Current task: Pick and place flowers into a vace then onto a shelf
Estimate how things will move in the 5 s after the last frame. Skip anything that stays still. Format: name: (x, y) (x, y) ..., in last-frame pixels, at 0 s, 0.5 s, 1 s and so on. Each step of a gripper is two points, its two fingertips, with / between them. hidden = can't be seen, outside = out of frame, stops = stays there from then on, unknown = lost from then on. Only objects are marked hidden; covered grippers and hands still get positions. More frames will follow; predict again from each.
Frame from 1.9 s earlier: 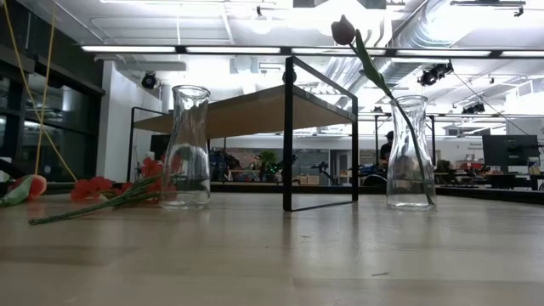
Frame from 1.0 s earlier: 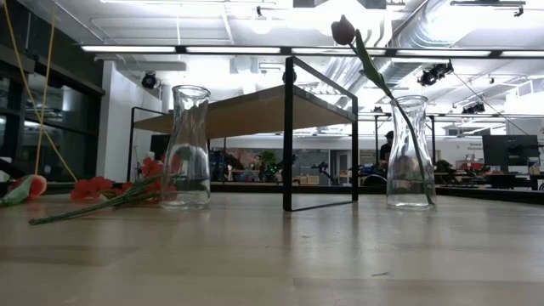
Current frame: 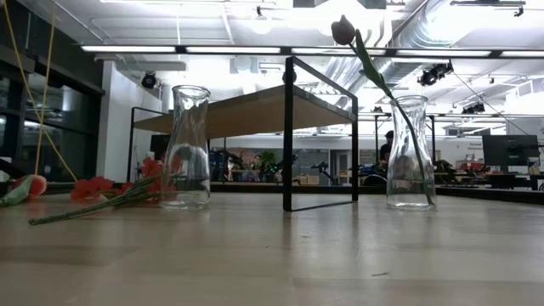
blue flower bunch: hidden hidden hidden hidden (475, 2) (463, 2) (450, 2) (442, 2) (432, 3) (423, 6) (418, 10)
robot's right gripper: outside outside outside outside outside outside outside outside outside (415, 13)/(415, 13) (405, 31)/(405, 31)

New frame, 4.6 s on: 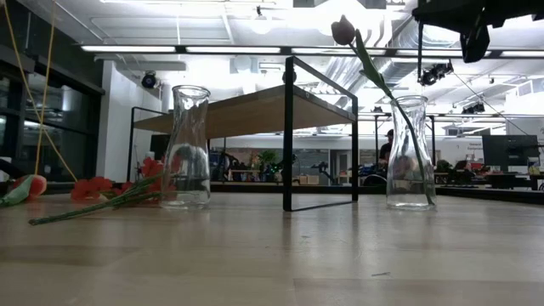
blue flower bunch: (422, 7) (417, 11) (414, 16) (413, 23) (412, 38) (408, 61) (409, 61) stops
robot's right gripper: (413, 16)/(413, 16) (404, 35)/(404, 35) (400, 53)/(400, 54) (399, 54)/(400, 58) (402, 63)/(403, 70) (410, 70)/(409, 82) (433, 69)/(427, 86) (438, 45)/(431, 64) (454, 42)/(445, 62) (503, 24)/(492, 47) outside

